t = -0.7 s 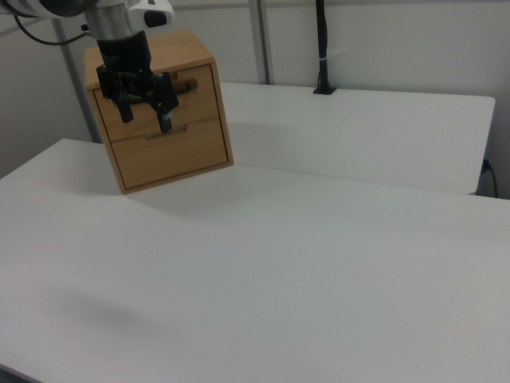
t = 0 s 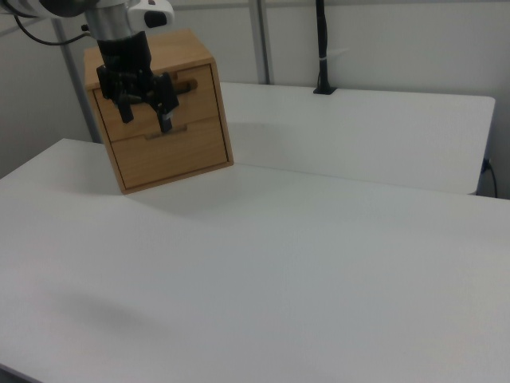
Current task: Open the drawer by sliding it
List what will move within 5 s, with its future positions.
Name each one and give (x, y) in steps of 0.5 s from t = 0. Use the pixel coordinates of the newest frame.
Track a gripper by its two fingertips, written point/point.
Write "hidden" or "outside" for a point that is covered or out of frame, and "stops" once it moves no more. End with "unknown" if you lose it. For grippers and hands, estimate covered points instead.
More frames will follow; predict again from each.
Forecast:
gripper: (167, 129)/(132, 121) (167, 132)/(132, 124) (166, 137)/(131, 127) (148, 121)/(119, 94) (166, 120)/(149, 89) (166, 118)/(152, 89) (165, 113)/(155, 88) (164, 107)/(155, 85) (161, 101)/(158, 95) (164, 103)/(162, 98) (174, 107)/(173, 106)

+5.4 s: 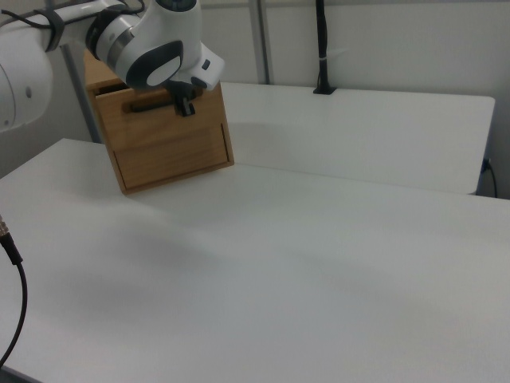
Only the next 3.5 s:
wooden drawer with dark bar handle: (162, 109) (162, 109) (162, 109) (163, 110) (164, 113) (167, 120) (170, 127) (171, 130)
gripper: (181, 113)/(180, 110) (174, 119)/(167, 102) (165, 114)/(159, 98) (165, 108)/(163, 103) (166, 109)/(164, 104) (175, 124)/(173, 119) (181, 134)/(178, 129) (193, 142)/(187, 130)

